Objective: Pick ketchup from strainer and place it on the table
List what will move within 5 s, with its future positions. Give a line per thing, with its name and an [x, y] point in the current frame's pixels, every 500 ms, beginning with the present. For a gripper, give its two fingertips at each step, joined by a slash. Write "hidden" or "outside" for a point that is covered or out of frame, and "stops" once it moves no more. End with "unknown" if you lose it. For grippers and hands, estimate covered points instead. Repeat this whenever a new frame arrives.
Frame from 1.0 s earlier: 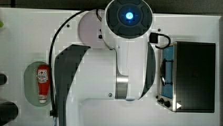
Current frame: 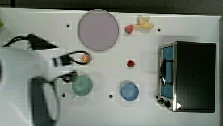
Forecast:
red ketchup bottle: hidden [44, 83] [44, 83] [44, 83] [44, 83] [44, 83] [40, 82] [49, 72] [67, 62] [105, 62] hidden
gripper: [69, 73]/[48, 62] [42, 89]/[23, 86] [35, 83]/[16, 83] [45, 85]/[28, 86] [51, 87]/[35, 87] [51, 83]/[39, 83] [46, 83]/[35, 83] [39, 79]/[27, 77] [68, 65]/[56, 60] [112, 64]/[104, 56] [126, 72]/[119, 63]

